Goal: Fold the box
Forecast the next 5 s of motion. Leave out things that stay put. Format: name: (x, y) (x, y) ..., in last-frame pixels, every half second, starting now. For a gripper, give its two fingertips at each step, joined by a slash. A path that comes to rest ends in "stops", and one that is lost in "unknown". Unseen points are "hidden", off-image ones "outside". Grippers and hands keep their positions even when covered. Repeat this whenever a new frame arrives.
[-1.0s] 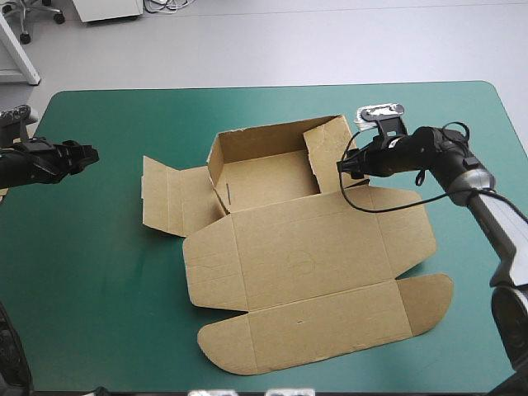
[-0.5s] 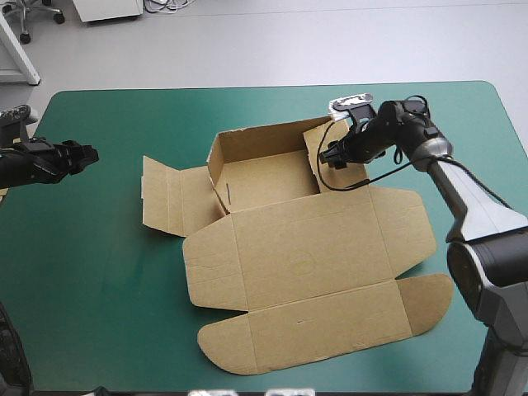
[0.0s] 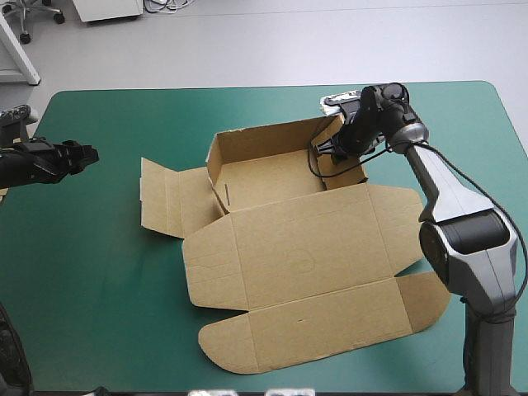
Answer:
brown cardboard box: (297, 246) (299, 248) (320, 228) (326, 181) (313, 178) (301, 179) (312, 176) (325, 174) (335, 174) stops
left gripper: (97, 153)/(98, 158) (97, 153)/(98, 158) (95, 152)/(96, 156) (104, 167)/(106, 172) (131, 164)/(131, 168) (166, 154)/(167, 158) (190, 137)/(191, 141) (214, 115)/(215, 120) (227, 99)/(228, 104) (233, 99)/(234, 104) (241, 103)/(241, 109)
right gripper: (333, 158)/(337, 162) (339, 159)/(346, 159) (366, 135)/(372, 135) (394, 98)/(400, 100) (393, 85)/(400, 87) (389, 83)/(395, 85) (392, 84)/(398, 86) stops

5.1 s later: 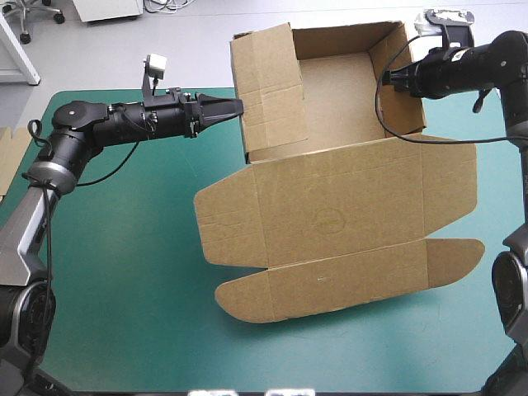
brown cardboard box: (337, 174) (319, 185) (303, 195) (295, 201) (286, 207) (275, 216) (274, 226) stops
left gripper: (243, 104)/(243, 110) (235, 103)/(235, 109) (227, 110)/(227, 116) (224, 124)/(223, 129) (217, 132)/(216, 137) (210, 141)/(209, 145) (225, 149)/(223, 153) (228, 152)/(226, 156) (225, 153)/(223, 157) (222, 154)/(220, 158) (220, 154)/(219, 158)
right gripper: (394, 87)/(400, 88) (376, 97)/(383, 99) (360, 110)/(367, 112) (352, 116)/(359, 118) (345, 124)/(352, 125) (336, 137)/(342, 138) (333, 149)/(339, 150) (330, 151)/(337, 152) (329, 146)/(334, 147) (327, 142)/(331, 143) (326, 139)/(330, 141)

